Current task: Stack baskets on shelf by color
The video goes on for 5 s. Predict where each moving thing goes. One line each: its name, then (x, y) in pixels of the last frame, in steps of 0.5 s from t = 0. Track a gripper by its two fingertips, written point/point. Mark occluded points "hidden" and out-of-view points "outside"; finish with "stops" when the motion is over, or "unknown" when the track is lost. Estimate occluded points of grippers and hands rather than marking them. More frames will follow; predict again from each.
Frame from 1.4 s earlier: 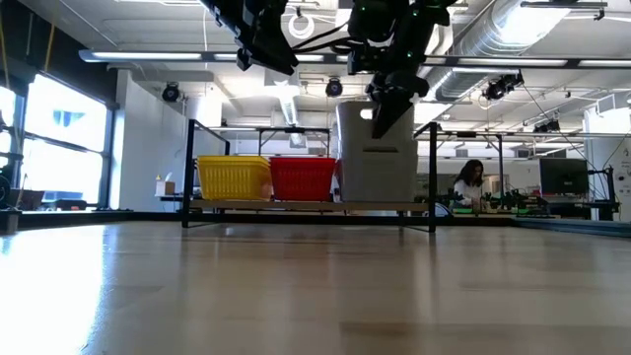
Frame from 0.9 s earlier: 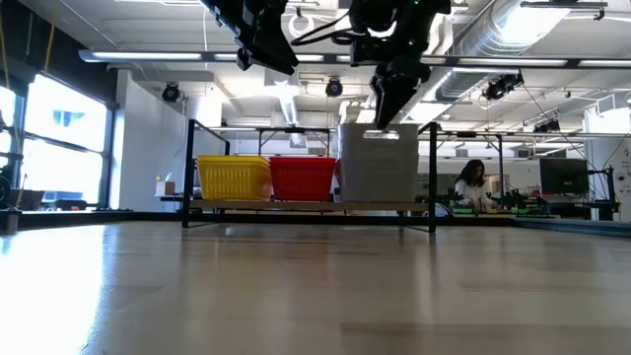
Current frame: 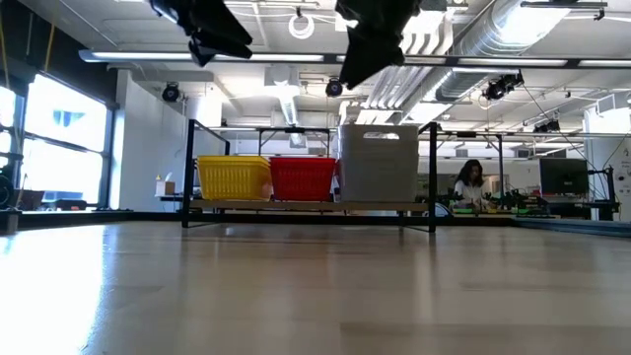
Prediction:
robot's left gripper: (253, 48)/(253, 36) (205, 61)/(200, 47) (165, 58)/(154, 40) (159, 70)/(146, 52) (163, 94)/(154, 78) stops
robot's right gripper: (344, 85)/(350, 89) (325, 45)/(333, 54) outside/(348, 6) outside outside (490, 16)/(490, 27) (503, 57)/(496, 72) (509, 90)/(499, 105) (501, 95)/(493, 109) stops

